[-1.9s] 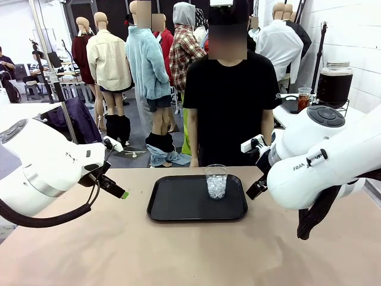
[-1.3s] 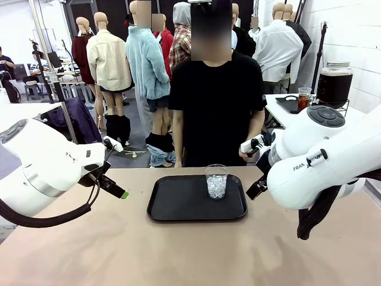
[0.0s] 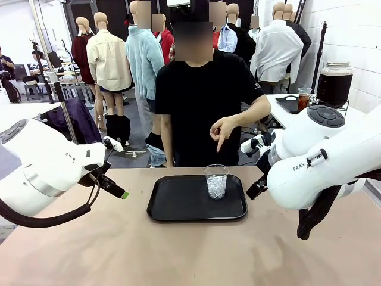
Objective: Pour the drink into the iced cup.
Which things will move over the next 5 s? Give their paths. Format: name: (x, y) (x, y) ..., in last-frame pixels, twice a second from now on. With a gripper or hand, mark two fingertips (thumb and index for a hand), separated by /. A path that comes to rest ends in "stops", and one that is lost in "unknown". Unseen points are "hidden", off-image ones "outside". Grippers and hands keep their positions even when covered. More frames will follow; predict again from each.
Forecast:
robot's right gripper: (271, 183)/(252, 197) (286, 167)/(274, 183) (273, 159)/(274, 178) (270, 160)/(271, 179) (271, 160)/(272, 178) (266, 165)/(269, 183) (261, 170)/(266, 187) (253, 167)/(258, 185) (246, 171)/(251, 187) (240, 174)/(243, 187) (231, 176)/(235, 188)

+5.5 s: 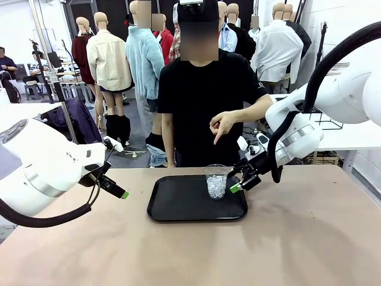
clear plastic cup with ice: (217, 182) (217, 182) (217, 182) (217, 182) (217, 182) (216, 182) (216, 182) (215, 182) (221, 174) (222, 169) (223, 169)
hand on the right: (210, 125)/(214, 144) (210, 125)/(214, 144) (210, 125)/(213, 145) (210, 125)/(214, 144) (210, 126)/(214, 145) (210, 126)/(214, 145) (210, 126)/(214, 145) (210, 125)/(214, 144) (214, 128)/(211, 131) (242, 153)/(244, 159) (248, 160)/(251, 167)
robot's right gripper: (227, 178)/(231, 190) (225, 178)/(229, 191) (222, 179)/(224, 192) (220, 178)/(222, 191) (218, 178)/(219, 192) (216, 178)/(217, 192) (214, 180)/(215, 190) (214, 181)/(214, 189) (219, 175)/(219, 183) (222, 168)/(221, 176) (222, 168)/(222, 176)

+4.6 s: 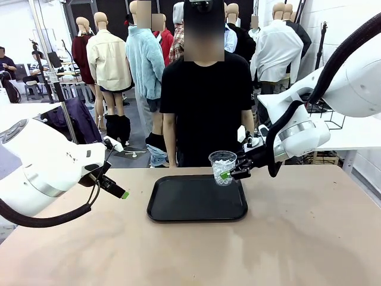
clear plastic cup with ice: (223, 168) (223, 169) (227, 151) (230, 134) (233, 133) (233, 133) (234, 132) (226, 129) (211, 125) (204, 125) (198, 125)
hand on the left: outside (180, 173)/(177, 178) (183, 170)/(179, 175) (186, 167)/(182, 171) (206, 149)/(204, 153) (225, 134)/(227, 139) (226, 133)/(230, 136) (218, 129)/(223, 131) (203, 124)/(209, 126) (197, 124)/(203, 126) (191, 123)/(197, 125)
hand on the right: (247, 159)/(250, 165) (249, 161)/(252, 167) (251, 164)/(254, 170) (254, 167)/(257, 173) (249, 166)/(252, 172) (248, 166)/(251, 171) (246, 166)/(250, 171) (245, 166)/(248, 171) (244, 165)/(247, 170) stops
robot's right gripper: (222, 168)/(221, 176) (222, 168)/(222, 176) (224, 148)/(223, 157) (230, 135)/(229, 142) (233, 133)/(231, 140) (233, 133)/(231, 141) (233, 133)/(231, 141) (236, 129)/(233, 142) (244, 131)/(241, 143) (249, 134)/(245, 148) (248, 133)/(245, 146)

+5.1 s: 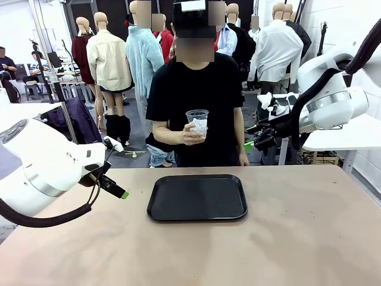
clear plastic cup with ice: (197, 125) (205, 128) (230, 117) hidden (298, 113) (302, 115) (305, 116) stops
hand on the left: (189, 123)/(195, 125) (198, 127)/(204, 130) (224, 116)/(232, 116) (263, 111)/(271, 110) outside (300, 113)/(306, 114) (309, 100)/(314, 100) (313, 90)/(318, 90) (315, 87)/(319, 88) stops
hand on the right: (241, 164)/(245, 169) (239, 163)/(242, 166) (236, 153)/(238, 156) outside outside (298, 113)/(304, 113) stops
robot's right gripper: (248, 133)/(245, 146) (248, 133)/(245, 147) (248, 133)/(245, 147) (248, 133)/(245, 146) (256, 138)/(249, 150) (276, 153)/(262, 166) (283, 158)/(269, 169) (285, 162)/(270, 173) stops

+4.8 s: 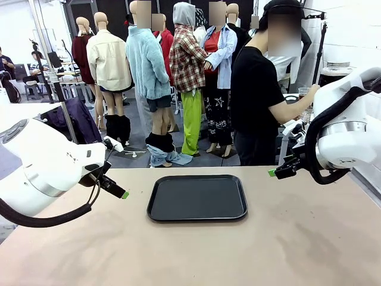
hand on the left: (317, 86)/(320, 88) (317, 86)/(321, 88) (318, 86)/(321, 88) (318, 86)/(321, 88) (318, 86)/(321, 88) (318, 86)/(321, 88) (318, 86)/(321, 88) (318, 86)/(321, 88) (314, 91)/(318, 93) (298, 110)/(303, 111) (293, 107)/(297, 109)
hand on the right: (300, 113)/(306, 113) (300, 113)/(306, 113) (300, 113)/(306, 113) (300, 113)/(306, 113) (300, 113)/(306, 113) (300, 113)/(306, 113) (300, 113)/(306, 113) (300, 113)/(306, 113) (300, 113)/(306, 113) (292, 110)/(299, 110) outside

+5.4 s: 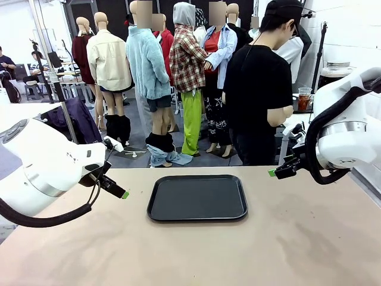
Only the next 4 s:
clear plastic cup with ice: hidden (286, 94) (291, 96) (296, 98) stops
hand on the left: (289, 105)/(292, 108) (288, 103)/(291, 106) (288, 101)/(290, 104) (282, 103)/(284, 106) (271, 110)/(272, 113) (248, 127)/(247, 130) (217, 151)/(215, 153) (198, 163)/(195, 166) (186, 168)/(183, 172)
hand on the right: outside (284, 94)/(288, 92) (290, 96)/(291, 93) (288, 104)/(288, 102) (269, 120)/(272, 123) (262, 138)/(266, 144) (263, 159)/(266, 164) (260, 168)/(263, 173) (255, 168)/(258, 174)

